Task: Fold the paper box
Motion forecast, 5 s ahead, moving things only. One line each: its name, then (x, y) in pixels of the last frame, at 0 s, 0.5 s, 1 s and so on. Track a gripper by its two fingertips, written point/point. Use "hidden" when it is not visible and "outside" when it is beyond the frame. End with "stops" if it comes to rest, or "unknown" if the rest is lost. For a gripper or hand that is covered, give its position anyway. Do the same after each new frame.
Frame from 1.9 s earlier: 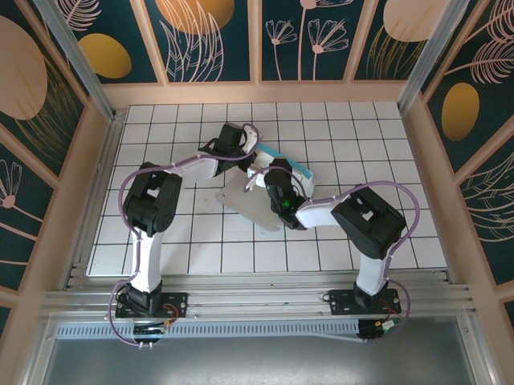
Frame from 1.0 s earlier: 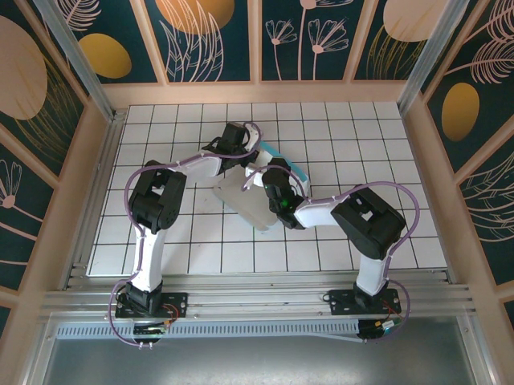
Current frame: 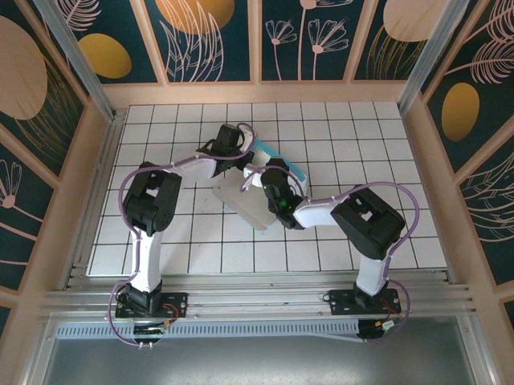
blue and white paper box: (262, 184) (262, 184) (262, 185) (263, 185) (263, 185) (263, 186) (262, 186) (263, 189) (273, 193) (278, 193) (278, 192)
robot's left gripper: (248, 155)/(248, 155) (235, 161)/(246, 166) (214, 142)/(227, 140) (224, 127)/(237, 129) (236, 115)/(247, 120) (245, 132)/(255, 133) (249, 140)/(258, 140) (246, 147)/(253, 147) (243, 163)/(251, 164) stops
robot's right gripper: (275, 160)/(275, 159) (275, 158)/(275, 158) (273, 164)/(273, 160) (264, 171)/(268, 155) (310, 142)/(325, 145) (291, 163)/(303, 175) (294, 165)/(303, 174) (295, 164)/(301, 169) (297, 163)/(306, 166) (301, 161)/(312, 165) (299, 154)/(312, 161)

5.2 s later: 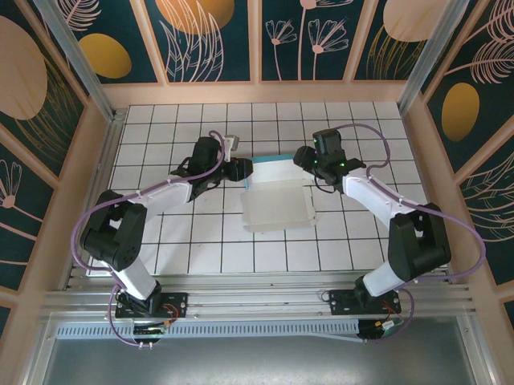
robot's left gripper: (243, 164)/(252, 165) (231, 156)/(244, 155) (237, 169)/(248, 162) (241, 167)/(251, 160) (243, 164)/(251, 160) (244, 165)/(252, 160) (245, 165)/(252, 160) (244, 166)/(252, 162) (248, 169)/(255, 165) stops
robot's right gripper: (299, 157)/(311, 163) (300, 153)/(313, 160) (298, 146)/(312, 152) (298, 150)/(309, 155) (298, 155)/(310, 160) (294, 146)/(309, 151) (294, 151)/(304, 154) (298, 153)/(304, 156) (299, 156)/(309, 160) (312, 176)/(326, 181) (313, 183)/(332, 185)

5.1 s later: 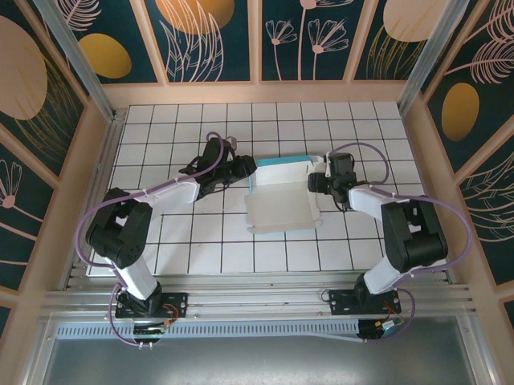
blue and white paper box: (283, 193) (280, 186) (273, 179) (280, 176) (285, 170) (282, 161) (278, 158) (279, 157) (280, 157) (281, 157) (285, 156)
robot's left gripper: (247, 169)/(254, 166) (242, 168)/(253, 163) (247, 134)/(265, 152) (252, 145)/(268, 168) (240, 152)/(263, 160) (267, 182)/(282, 200) (298, 188)/(303, 213) (296, 181)/(301, 200) (297, 185)/(299, 191) (297, 187)/(297, 188) (305, 172)/(307, 176)
robot's right gripper: (313, 180)/(332, 181) (316, 170)/(316, 170) (314, 161)/(314, 161) (309, 152)/(310, 152) (316, 163)/(316, 163) (319, 178)/(319, 178) (315, 183)/(315, 183) (311, 182)/(312, 183) stops

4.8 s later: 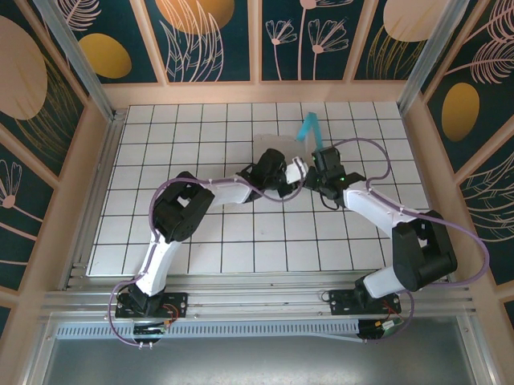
blue and white paper box: (291, 153) (282, 159) (278, 161) (270, 165) (267, 169) (267, 171) (267, 172) (267, 172) (264, 172) (262, 171) (261, 170)
robot's left gripper: (301, 178)/(302, 179) (303, 171)/(306, 176) (296, 169)/(300, 176) (288, 165)/(294, 177) (292, 174)/(298, 193) (291, 176)/(297, 193) (295, 177)/(298, 185) (295, 175)/(299, 183) (252, 136)/(266, 145) (213, 131)/(228, 127) (232, 135)/(243, 130)
robot's right gripper: (314, 179)/(314, 179) (311, 181)/(311, 181) (308, 183)/(308, 183) (305, 184)/(305, 184) (305, 185)/(305, 185) (305, 186)/(305, 186) (307, 186)/(307, 186) (308, 186)/(308, 186) (306, 180)/(306, 180) (304, 169)/(304, 169) (304, 168)/(304, 168)

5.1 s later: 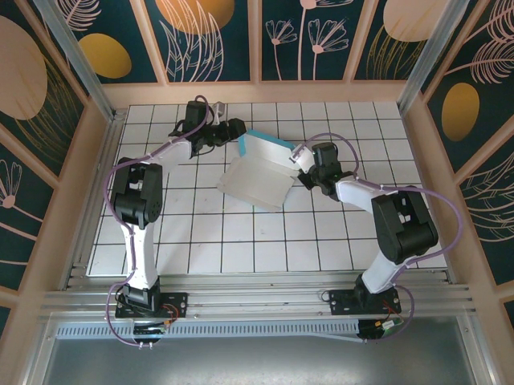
blue and white paper box: (260, 170) (259, 169) (264, 168) (269, 167) (273, 169) (279, 173) (280, 173) (280, 173) (278, 175) (279, 173) (282, 172)
robot's left gripper: (234, 134)/(245, 129) (236, 134)/(245, 129) (238, 136)/(245, 131) (244, 138)/(251, 133) (243, 143)/(250, 137) (249, 148)/(257, 144) stops
robot's right gripper: (304, 168)/(304, 168) (302, 168)/(303, 167) (302, 165)/(303, 164) (291, 161)/(296, 159) (285, 164)/(298, 160) (292, 160)/(315, 151) (342, 150)/(362, 146) (315, 161)/(327, 150) (307, 162)/(315, 151) (300, 160)/(308, 150) (302, 149)/(308, 145)

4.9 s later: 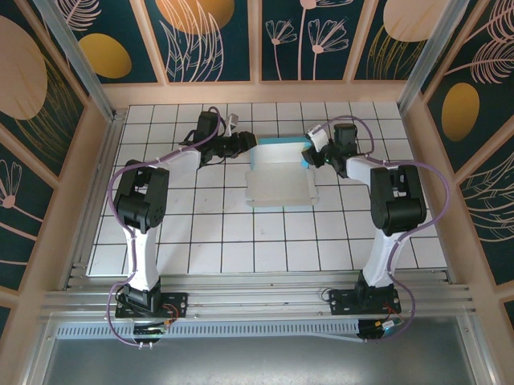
blue and white paper box: (281, 172) (284, 169) (285, 168) (286, 166) (287, 165) (287, 166) (290, 164) (292, 163) (297, 162) (319, 168) (319, 188)
robot's left gripper: (250, 147)/(257, 143) (251, 148)/(258, 143) (251, 148)/(258, 143) (252, 149)/(259, 144) (253, 150)/(261, 145) (254, 149)/(261, 144) (255, 147)/(262, 143) (255, 148)/(262, 143) (249, 146)/(259, 140) (218, 134)/(232, 129) (221, 157)/(234, 152)
robot's right gripper: (303, 151)/(308, 148) (303, 143)/(307, 141) (305, 140)/(306, 140) (302, 142)/(308, 140) (305, 154)/(316, 149) (311, 145)/(317, 142) (309, 145)/(312, 143) (309, 139)/(312, 138) (313, 139)/(313, 138) (321, 133)/(321, 133) (288, 182)/(286, 180)

